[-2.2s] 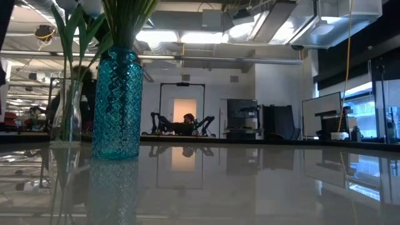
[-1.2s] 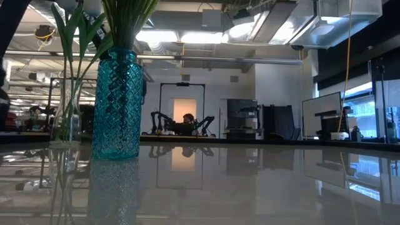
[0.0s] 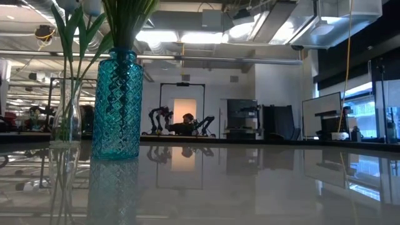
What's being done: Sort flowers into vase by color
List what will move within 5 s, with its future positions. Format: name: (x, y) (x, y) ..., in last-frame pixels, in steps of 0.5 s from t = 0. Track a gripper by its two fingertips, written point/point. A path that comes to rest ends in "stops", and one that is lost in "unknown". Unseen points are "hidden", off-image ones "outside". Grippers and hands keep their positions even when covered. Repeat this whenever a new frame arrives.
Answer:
teal textured glass vase: (117, 104) (117, 104) (117, 104) (117, 104) (117, 104) (117, 104) (117, 104) (117, 104) (117, 104) (132, 108) (129, 108)
bunch of purple flowers: (126, 28) (126, 28) (126, 28) (126, 28) (126, 28) (126, 28) (126, 28) (126, 28) (126, 28) (138, 32) (135, 32)
single long-stemmed flower: hidden hidden hidden hidden hidden hidden hidden (207, 9) (188, 9) (166, 9) (162, 9)
robot's left gripper: outside outside outside outside outside outside outside outside (63, 52)/(54, 35) (104, 83)/(100, 77) (115, 84)/(112, 80)

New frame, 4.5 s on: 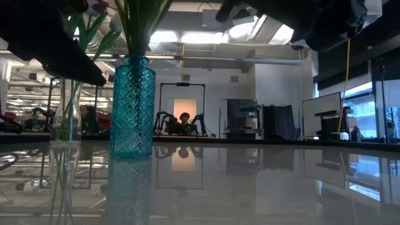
teal textured glass vase: (132, 108) (129, 108) (142, 106) (142, 105) (141, 107) (141, 107) (145, 107) (158, 107) (177, 107) (192, 104) (193, 105)
bunch of purple flowers: (138, 32) (135, 32) (142, 31) (142, 29) (146, 31) (146, 31) (150, 31) (158, 32) (164, 32) (172, 28) (181, 28)
single long-stemmed flower: (166, 9) (162, 9) (166, 7) (164, 11) (179, 18) (183, 12) (177, 11) (175, 11) hidden hidden hidden
robot's left gripper: (104, 83)/(100, 77) (115, 84)/(112, 80) (122, 75)/(116, 69) (125, 71)/(120, 65) (109, 35)/(101, 22) (131, 53)/(128, 44) (143, 71)/(140, 60) (154, 73)/(153, 64) (158, 76)/(159, 69) (165, 62)/(166, 54) (177, 41)/(178, 31)

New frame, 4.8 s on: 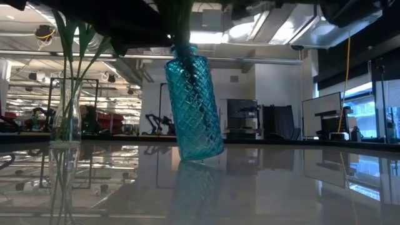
teal textured glass vase: (194, 104) (193, 106) (192, 107) (182, 108) (182, 108) (173, 107) (164, 107) (156, 106) (163, 106) (173, 108) (174, 108)
bunch of purple flowers: (178, 27) (185, 29) (193, 30) (185, 31) (184, 31) (176, 29) (168, 28) (161, 27) (167, 28) (176, 31) (178, 31)
robot's left gripper: (174, 43)/(175, 33) (177, 42)/(178, 31) (164, 46)/(162, 33) (181, 65)/(183, 54) (181, 66)/(183, 55) (182, 65)/(183, 55) (184, 67)/(186, 57) (167, 55)/(163, 46) (164, 63)/(162, 55) (167, 65)/(166, 63) (167, 65)/(166, 62)

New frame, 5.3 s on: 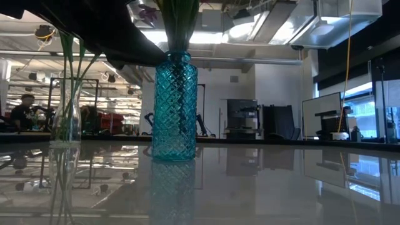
teal textured glass vase: (175, 108) (176, 108) (177, 108) (178, 108) (180, 108) (182, 108) (184, 109) (177, 112) (183, 113) stops
bunch of purple flowers: (179, 31) (179, 31) (179, 32) (180, 32) (182, 32) (184, 32) (186, 34) (184, 39) stops
single long-stemmed flower: hidden hidden hidden (206, 17) (193, 16) (192, 16) (192, 16) (191, 19) (190, 21) stops
robot's left gripper: (167, 65)/(166, 62) (167, 65)/(166, 62) (167, 64)/(166, 61) (167, 61)/(166, 59) (165, 62)/(162, 56) (173, 62)/(167, 52) (178, 59)/(172, 48) (168, 50)/(164, 42) (177, 75)/(174, 70) (180, 78)/(174, 72) (179, 73)/(173, 67)

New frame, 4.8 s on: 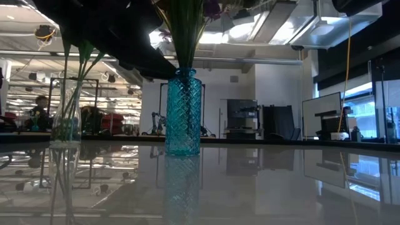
teal textured glass vase: (184, 113) (185, 112) (186, 112) (186, 112) (186, 112) (175, 111) (174, 112) stops
bunch of purple flowers: (186, 41) (186, 39) (188, 39) (188, 39) (188, 39) (187, 41) (182, 41) (177, 42) (173, 42) stops
single long-stemmed flower: (189, 22) (189, 22) (189, 24) (189, 25) (189, 25) (189, 32) (185, 34) (181, 35) (177, 36) stops
robot's left gripper: (180, 76)/(174, 71) (180, 73)/(174, 67) (183, 66)/(178, 59) (184, 66)/(179, 59) (185, 65)/(180, 58) (178, 60)/(173, 53) (171, 59)/(166, 51) (163, 63)/(160, 58) (152, 59)/(148, 53) (131, 52)/(124, 42) (123, 12)/outside
robot's right gripper: outside outside (192, 8)/(193, 9) (191, 15)/(191, 16) (191, 19)/(192, 20) (195, 17)/(196, 23) outside/(200, 3) (186, 1)/(193, 17) (196, 2)/(201, 21) (237, 7)/(236, 25) outside/(282, 9)

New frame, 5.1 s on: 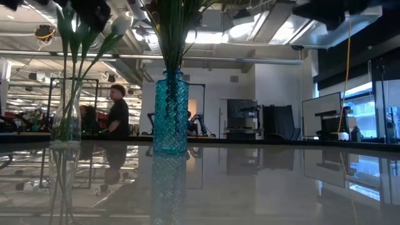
robot's left gripper: outside (96, 28)/(78, 12) (92, 44)/(76, 32) (82, 59)/(66, 49) (80, 45)/(63, 36) stops
robot's right gripper: outside/(290, 10) (313, 27)/(308, 35) (327, 43)/(322, 48) (327, 53)/(326, 55) (325, 56)/(324, 57) stops

